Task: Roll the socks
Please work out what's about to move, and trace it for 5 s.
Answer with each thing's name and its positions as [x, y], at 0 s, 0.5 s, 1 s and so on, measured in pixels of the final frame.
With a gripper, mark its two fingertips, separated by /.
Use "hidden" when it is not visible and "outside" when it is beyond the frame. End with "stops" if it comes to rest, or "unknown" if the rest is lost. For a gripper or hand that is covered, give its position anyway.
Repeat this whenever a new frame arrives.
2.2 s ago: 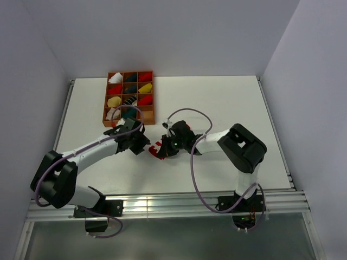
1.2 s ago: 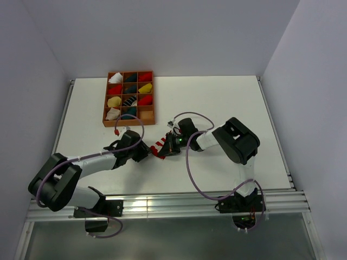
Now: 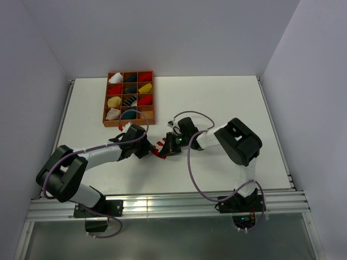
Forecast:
robot's right gripper: [160, 155]/[160, 155] [160, 156]/[160, 156] [160, 156]/[160, 156] [160, 155]/[160, 156] [169, 155]/[173, 155] [162, 153]/[164, 152] [159, 154]/[162, 152] [160, 153]/[163, 151] [159, 155]/[164, 151] [158, 153]/[164, 150] [160, 151]/[160, 151]

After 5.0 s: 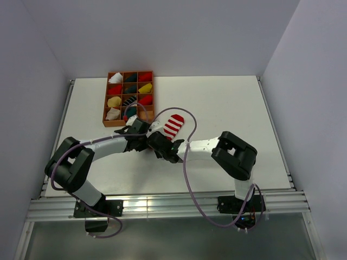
red and white striped socks: [167, 134] [165, 136] [165, 139] stops
robot's left gripper: [147, 147]/[150, 146] [145, 148]/[151, 145] [138, 155]/[148, 148] [142, 158]/[150, 151] [143, 160]/[149, 154] [146, 158]/[149, 155] [150, 153]/[151, 153] [151, 151]/[151, 151] [151, 155]/[151, 154] [151, 154]/[152, 153] [150, 151]/[151, 151]
robot's right gripper: [160, 151]/[160, 151] [159, 152]/[159, 152] [157, 159]/[157, 159] [157, 160]/[157, 160] [157, 160]/[157, 160] [157, 160]/[157, 160] [159, 156]/[160, 157] [162, 157]/[166, 155] [156, 158]/[161, 154] [156, 160]/[161, 155] [157, 157]/[157, 157]

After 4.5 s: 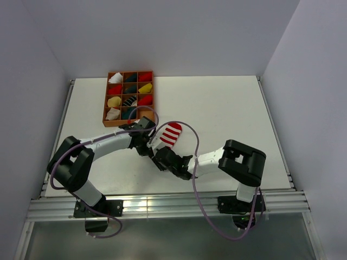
robot's left gripper: [151, 154]/[152, 153] [150, 151]/[151, 151] [141, 146]/[146, 142] [139, 156]/[145, 149] [142, 152]/[148, 146] [142, 154]/[148, 149] [146, 151]/[148, 149] stops
robot's right gripper: [156, 160]/[161, 155] [157, 157]/[157, 157] [155, 155]/[155, 155] [153, 154]/[153, 154] [152, 155]/[152, 155] [152, 155]/[152, 155] [154, 155]/[154, 155] [161, 155]/[164, 153] [156, 157]/[162, 151] [153, 160]/[158, 153] [152, 159]/[157, 154]

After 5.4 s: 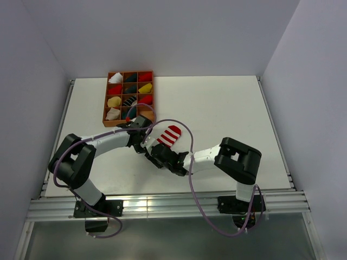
robot's left gripper: [149, 151]/[149, 151] [146, 151]/[149, 150] [144, 149]/[150, 144] [148, 150]/[154, 145] [148, 153]/[154, 148] [152, 151]/[155, 148] [156, 149]/[157, 149] [154, 150]/[154, 150] [153, 151]/[154, 150] [153, 150]/[154, 150] [150, 149]/[153, 147]
robot's right gripper: [153, 158]/[157, 154] [155, 157]/[155, 157] [158, 155]/[158, 155] [159, 155]/[159, 155] [160, 155]/[160, 155] [161, 155]/[161, 155] [166, 153]/[169, 153] [160, 155]/[166, 150] [157, 161]/[163, 155] [158, 158]/[162, 153] [158, 154]/[158, 154]

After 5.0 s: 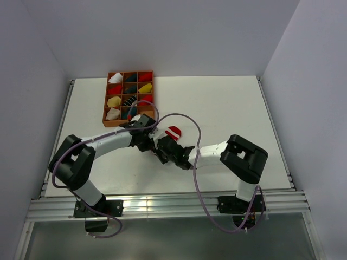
robot's left gripper: [149, 149]/[153, 147] [142, 146]/[152, 139] [145, 148]/[154, 141] [144, 154]/[153, 147] [147, 153]/[153, 148] [155, 147]/[155, 147] [152, 150]/[152, 150] [152, 151]/[152, 151] [152, 152]/[152, 152] [151, 152]/[153, 151] [138, 144]/[148, 136]
robot's right gripper: [158, 154]/[158, 154] [158, 153]/[158, 153] [159, 154]/[159, 154] [159, 154]/[159, 154] [159, 154]/[159, 154] [161, 153]/[161, 153] [163, 150]/[168, 147] [154, 160]/[160, 154] [154, 160]/[159, 155] [157, 157]/[157, 157] [159, 158]/[159, 158]

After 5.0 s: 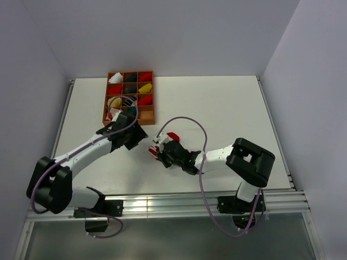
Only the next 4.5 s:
red and white striped socks: [164, 145] [164, 144] [164, 143] [164, 143] [165, 143] [165, 144] [164, 145] [164, 143] [163, 142] [156, 153]
robot's left gripper: [138, 143]/[147, 136] [141, 152]/[149, 144] [148, 152]/[155, 145] [151, 150]/[157, 145] [154, 148]/[155, 147] [153, 149]/[154, 149] [153, 150]/[154, 150] [152, 150]/[154, 149] [147, 147]/[154, 143] [135, 146]/[145, 139]
robot's right gripper: [159, 157]/[159, 157] [161, 154]/[161, 154] [162, 154]/[162, 154] [162, 154]/[162, 154] [162, 153]/[163, 153] [165, 151]/[170, 148] [156, 161]/[162, 155] [158, 155]/[160, 154] [159, 154]/[159, 154] [156, 159]/[156, 159]

